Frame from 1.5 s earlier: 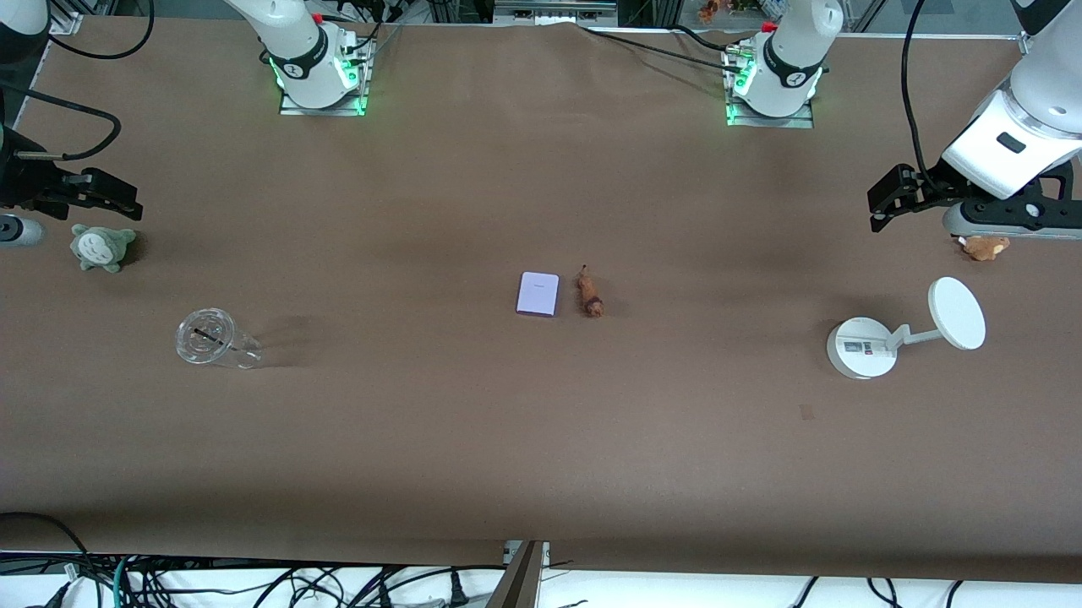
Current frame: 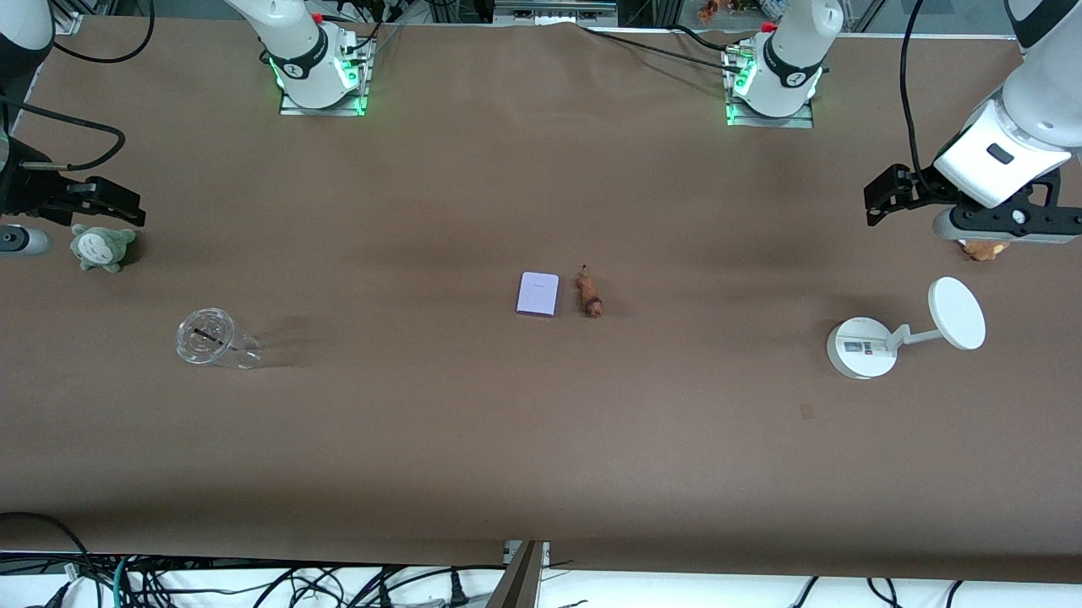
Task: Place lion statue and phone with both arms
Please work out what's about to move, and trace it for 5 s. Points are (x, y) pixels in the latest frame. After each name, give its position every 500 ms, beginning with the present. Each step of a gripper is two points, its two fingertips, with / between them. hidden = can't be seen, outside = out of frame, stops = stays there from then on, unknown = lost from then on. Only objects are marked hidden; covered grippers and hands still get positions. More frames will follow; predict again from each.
brown lion statue: (590, 294) (590, 294) (590, 294) (590, 294) hidden hidden hidden hidden (811, 341) stops
robot's left gripper: (870, 219)/(941, 223) (812, 223)/(871, 229) (706, 264)/(758, 263) (589, 296)/(634, 293) (564, 300)/(607, 296) (576, 300)/(593, 298) (635, 307)/(652, 306) (753, 329)/(771, 332) (796, 342)/(814, 344) stops
robot's right gripper: (74, 220)/(141, 221) (109, 235)/(170, 234) (195, 277)/(252, 269) (276, 312)/(331, 310) (281, 317)/(335, 316) (330, 322)/(380, 324) (375, 322)/(424, 327) (447, 315)/(492, 324) (510, 297)/(552, 302) (520, 291)/(562, 295) (519, 290)/(560, 294)

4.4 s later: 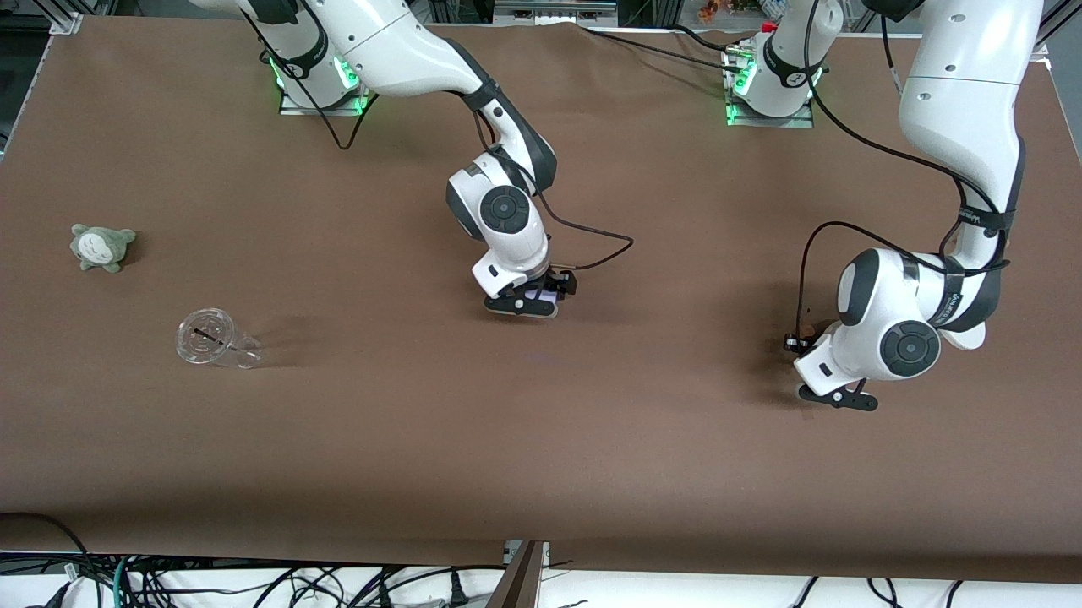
lavender folded phone: (538, 294) (538, 294) (528, 300) (479, 325) (379, 363) (331, 359) (313, 358) stops
robot's left gripper: (795, 347)/(812, 350) (793, 345)/(815, 349) (782, 345)/(828, 353) (808, 351)/(861, 360) (873, 318)/(944, 328) (887, 266)/(958, 274) (881, 247)/(951, 254) (879, 245)/(949, 253) (878, 243)/(948, 250) (878, 241)/(948, 249) (874, 231)/(944, 240)
robot's right gripper: (520, 291)/(562, 295) (519, 290)/(560, 294) (521, 292)/(557, 296) (465, 334)/(502, 336) (353, 361)/(393, 359) (309, 357)/(348, 355) (292, 355)/(331, 354) (277, 368)/(324, 365) (194, 363)/(250, 357) (137, 316)/(197, 311) (79, 248)/(142, 243)

